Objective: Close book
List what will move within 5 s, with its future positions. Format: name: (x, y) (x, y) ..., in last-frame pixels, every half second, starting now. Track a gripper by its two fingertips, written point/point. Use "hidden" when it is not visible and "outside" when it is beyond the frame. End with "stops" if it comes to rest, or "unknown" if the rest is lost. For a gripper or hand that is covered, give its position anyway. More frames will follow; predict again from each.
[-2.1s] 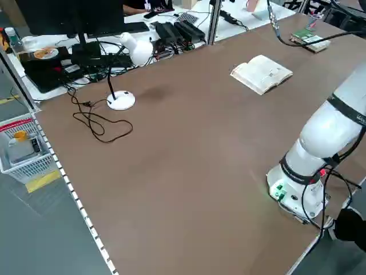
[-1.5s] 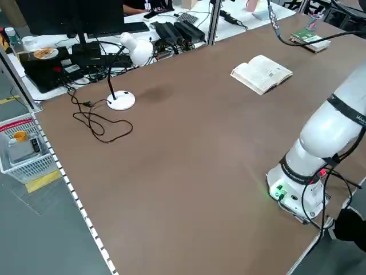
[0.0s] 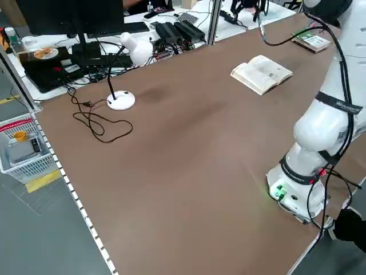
black robot gripper: (236, 20)/(254, 21) (237, 30)/(256, 31) (238, 36)/(256, 37) (237, 40)/(254, 41) (233, 43)/(251, 44) (232, 47)/(249, 48) (232, 51)/(248, 53) (231, 54)/(247, 55) (231, 56)/(247, 56) (231, 58)/(248, 57) (232, 60)/(248, 59)

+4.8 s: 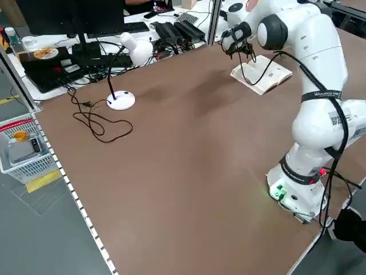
black robot gripper: (232, 59)/(248, 58) (232, 62)/(248, 60) (233, 64)/(249, 62) (234, 66)/(250, 64) (236, 67)/(251, 64) (237, 67)/(252, 64) (237, 67)/(253, 65) stops

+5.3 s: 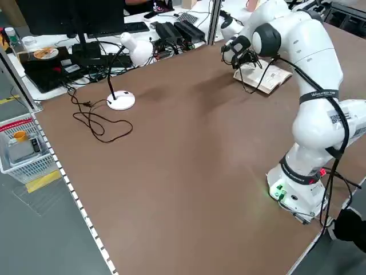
white paperback book: (262, 74) (263, 74) (264, 73) (265, 72) (266, 72) (267, 71) stops
black robot gripper: (239, 68)/(255, 66) (239, 67)/(256, 65) (240, 65)/(258, 61) (241, 62)/(259, 58) (241, 61)/(260, 55) (242, 59)/(261, 53) (242, 58)/(262, 51) (243, 58)/(263, 50) (243, 57)/(263, 50) (244, 57)/(263, 50) (245, 56)/(259, 52)

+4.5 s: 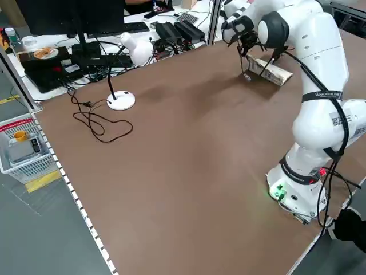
black robot gripper: (244, 57)/(263, 50) (245, 56)/(259, 52) (246, 56)/(256, 54) (246, 56)/(252, 56) (249, 55)/(254, 56) (251, 55)/(257, 56) (253, 54)/(259, 56) (255, 54)/(260, 56) (256, 54)/(262, 56) (258, 54)/(264, 56) (260, 54)/(265, 56)

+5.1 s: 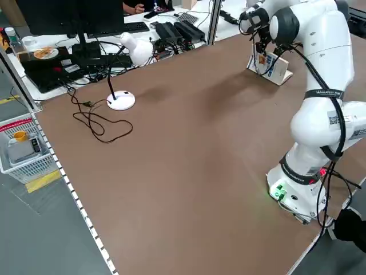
black robot gripper: (261, 54)/(265, 56) (264, 53)/(268, 55) (266, 53)/(270, 55) (266, 51)/(271, 53) (262, 46)/(271, 46) (257, 41)/(271, 39) (250, 35)/(266, 32) (243, 27)/(259, 24) (235, 20)/(251, 18) (225, 18)/(241, 15) (215, 16)/(230, 13)

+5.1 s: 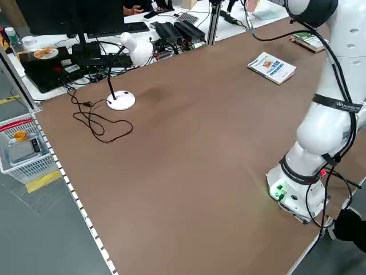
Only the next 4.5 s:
black robot gripper: (213, 15)/(228, 13) (212, 16)/(228, 14) (210, 17)/(226, 15) (199, 18)/(216, 17) (197, 18)/(214, 17) (200, 16)/(217, 15) (203, 16)/(220, 15) (205, 17)/(222, 15) (208, 16)/(225, 15) (210, 16)/(228, 14)

